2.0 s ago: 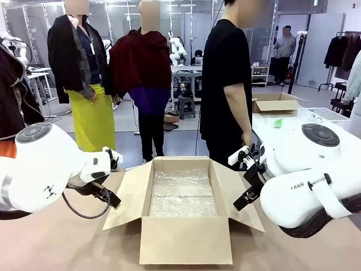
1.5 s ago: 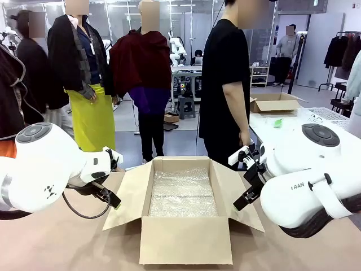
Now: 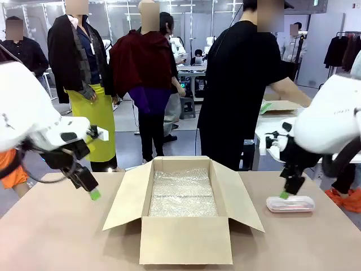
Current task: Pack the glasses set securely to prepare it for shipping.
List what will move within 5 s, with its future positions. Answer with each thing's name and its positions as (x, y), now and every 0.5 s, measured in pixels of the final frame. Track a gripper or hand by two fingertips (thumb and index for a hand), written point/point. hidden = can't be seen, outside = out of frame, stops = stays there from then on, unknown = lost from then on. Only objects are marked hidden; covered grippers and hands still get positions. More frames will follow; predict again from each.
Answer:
pink glasses case: (290, 204) (290, 204) (290, 204) (290, 204) (290, 204) (290, 204) (290, 204) (290, 204) (291, 197) (294, 175) (278, 161)
green glasses case: (263, 108) (263, 106) (269, 107) (274, 104) (275, 94) (279, 95) (277, 99) (270, 104) (268, 104) stops
hand on the right: (315, 108)/(319, 112) (315, 108)/(319, 112) (296, 104)/(299, 109) (287, 99)/(288, 104) (289, 97)/(294, 101) (282, 97)/(283, 103) (279, 98)/(279, 105) (273, 102)/(272, 108) (270, 102)/(269, 108) (269, 103)/(267, 109) (267, 106)/(265, 112)
hand on the left: (263, 104)/(261, 111) outside outside outside (271, 89)/(276, 93) (272, 91)/(278, 95) outside outside outside outside outside
robot's left gripper: (98, 198)/(83, 187) (73, 187)/(66, 175) stops
robot's right gripper: (282, 179)/(281, 197) (302, 168)/(312, 187) (301, 168)/(312, 187) (297, 175)/(308, 192) (295, 184)/(305, 200) (292, 191)/(302, 207) (282, 201)/(292, 216) (283, 203)/(290, 213) (286, 198)/(292, 209) (289, 173)/(295, 183) (273, 159)/(279, 169)

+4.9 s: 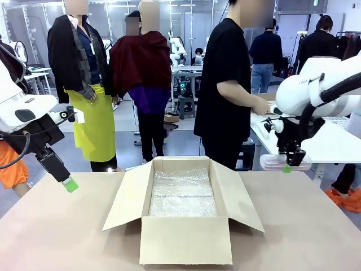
pink glasses case: (285, 163) (247, 154) (200, 162) (188, 170) (186, 181) (186, 188) stops
green glasses case: (266, 107) hidden (267, 113) hidden hidden (265, 145) (284, 186) (289, 198) (290, 201) stops
hand on the right: (270, 106)/(267, 112) (257, 107)/(256, 113) (253, 114)/(254, 119) (251, 114)/(252, 119) (258, 124)/(258, 130) (262, 143)/(260, 153) (289, 181)/(292, 191) (297, 192)/(302, 202) (299, 178)/(301, 188) (255, 162)/(251, 169) (264, 152)/(260, 158)
hand on the left: outside outside (266, 112)/(264, 118) outside outside (269, 147)/(270, 155) outside outside outside outside outside
robot's right gripper: (279, 162)/(285, 172) (238, 155)/(242, 165) (198, 161)/(200, 171) (187, 170)/(187, 179) (184, 181)/(184, 190) (184, 182)/(184, 194) (186, 178)/(186, 192) (186, 179)/(185, 193) (186, 179)/(185, 193) (186, 179)/(185, 193) (185, 167)/(184, 182)

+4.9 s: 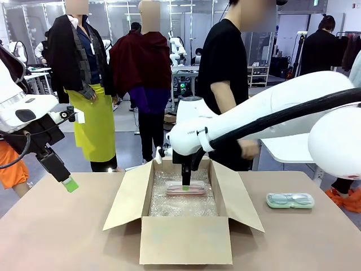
brown cardboard box: hidden (275, 105) (275, 105) (275, 105) (275, 105) (275, 105) (275, 105) (273, 105) (270, 105) (267, 106) (273, 113)
bubble wrap sheet: hidden hidden hidden hidden (282, 133) (283, 134) (285, 135) (288, 135) (292, 135) (296, 134) (298, 127)
hand on the right: (257, 152)/(252, 158) (290, 150)/(293, 158) (268, 135)/(272, 140) (290, 134)/(292, 141) (306, 135)/(308, 142) (304, 139)/(305, 146) (302, 143)/(302, 149) (301, 136)/(302, 143) (301, 128)/(303, 133) (301, 119)/(304, 124) (299, 107)/(302, 111)
robot's right gripper: (185, 173)/(184, 188) (198, 153)/(194, 168) (245, 150)/(234, 162) (298, 168)/(278, 178) (327, 185)/(301, 190) (331, 186)/(303, 190) (331, 186)/(303, 190) (323, 176)/(297, 180) (314, 170)/(292, 176) (302, 164)/(303, 178) (287, 170)/(300, 184)

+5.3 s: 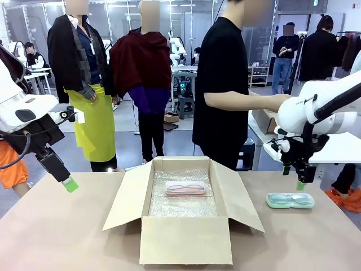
green glasses case: (290, 201) (290, 201) (290, 201) (290, 201) (290, 197) (294, 177) (282, 158) (241, 162) (208, 170) (186, 185) (184, 199)
brown cardboard box: (276, 117) (283, 119) stops
bubble wrap sheet: (299, 123) (295, 97) (285, 93) (283, 91) (283, 110) (280, 113) hidden hidden hidden hidden hidden
hand on the right: (297, 99)/(300, 103) (298, 68)/(301, 72) (292, 74)/(294, 78) (299, 76)/(299, 81) (302, 106)/(302, 112) (295, 114)/(297, 119) (286, 116)/(288, 121) (285, 116)/(287, 120) (284, 116)/(286, 120) outside outside
hand on the left: (257, 97)/(261, 99) (257, 109)/(263, 110) (261, 102)/(269, 103) (263, 102)/(271, 102) outside outside outside outside (267, 114)/(273, 117) outside outside
robot's right gripper: (285, 177)/(297, 191) (282, 186)/(291, 202) (286, 195)/(294, 211) (286, 201)/(291, 211) (286, 199)/(289, 208) (292, 171)/(295, 180) (280, 157)/(282, 164) (240, 156)/(240, 165) (202, 171)/(199, 181) (185, 182)/(181, 193) (185, 199)/(182, 210)

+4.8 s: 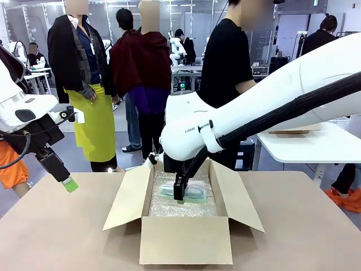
green glasses case: (183, 193) (185, 207) (186, 210) stops
robot's left gripper: (74, 189)/(66, 176) (74, 189)/(66, 177) (74, 189)/(66, 176) (74, 189)/(66, 176) (74, 189)/(66, 176) (74, 189)/(66, 176) (76, 184)/(66, 174) (96, 163)/(83, 167) (94, 157)/(85, 166) (95, 159)/(88, 168) (95, 160)/(88, 169)
robot's right gripper: (184, 193)/(180, 203) (187, 205)/(184, 217) (188, 202)/(186, 218) (189, 197)/(187, 214) (189, 199)/(187, 216) (189, 199)/(187, 216) (191, 193)/(188, 210) (212, 163)/(202, 175) (265, 159)/(248, 167) (311, 166)/(290, 170) (309, 166)/(288, 170)

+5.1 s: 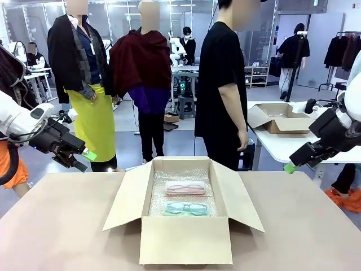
pink glasses case: (186, 188) (186, 188) (186, 188) (186, 188) (186, 188) (186, 188) (186, 188) (186, 188) (174, 189) (147, 189) (111, 190)
green glasses case: (186, 210) (186, 210) (186, 210) (186, 210) (186, 210) (186, 210) (186, 210) (187, 211) (174, 211) (144, 212) (103, 213)
open cardboard box lined with bubble wrap: (184, 204) (184, 204) (184, 204) (184, 204) (184, 204) (183, 204) (183, 204) (183, 205) (168, 206) (136, 207) (93, 208)
robot's left gripper: (96, 160)/(88, 170) (97, 172)/(91, 185) (101, 183)/(99, 200) (114, 182)/(114, 199) (123, 187)/(123, 198) (124, 188)/(125, 192) (121, 187)/(121, 187) (122, 188)/(122, 188) (117, 188)/(117, 188) (72, 189)/(72, 189) (33, 189)/(33, 189)

